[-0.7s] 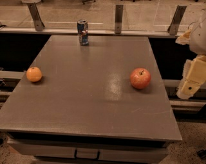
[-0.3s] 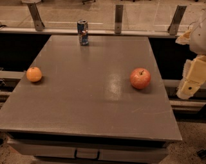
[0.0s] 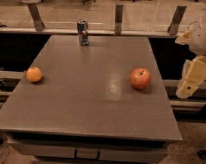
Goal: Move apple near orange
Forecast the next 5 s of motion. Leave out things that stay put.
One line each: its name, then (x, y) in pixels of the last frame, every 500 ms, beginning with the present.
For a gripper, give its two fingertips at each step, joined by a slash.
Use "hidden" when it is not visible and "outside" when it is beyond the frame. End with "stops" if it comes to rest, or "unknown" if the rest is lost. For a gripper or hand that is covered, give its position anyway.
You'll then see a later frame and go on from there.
red apple: (140, 78) (140, 78) (140, 78) (140, 78) (140, 78) (139, 77) (138, 72) (131, 73) (125, 74) (90, 77) (67, 77)
robot gripper: (181, 95)/(176, 41) (168, 92)/(166, 47) (158, 91)/(158, 53) (150, 92)/(150, 59) (142, 92)/(142, 64) (137, 86)/(137, 68) (136, 81)/(136, 63) (129, 83)/(128, 64) (123, 85)/(121, 65) (88, 89)/(85, 66) (66, 90)/(62, 66)

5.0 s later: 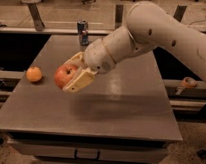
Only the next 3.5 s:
red apple: (67, 77) (59, 69) (55, 66) (54, 67) (53, 69) (50, 72) stops
robot gripper: (66, 90)/(62, 66) (58, 81)/(55, 59) (54, 77)/(52, 57) (52, 76)/(51, 59) (51, 78)/(51, 61) (49, 83)/(49, 63) (58, 83)/(59, 54) (67, 81)/(68, 45)

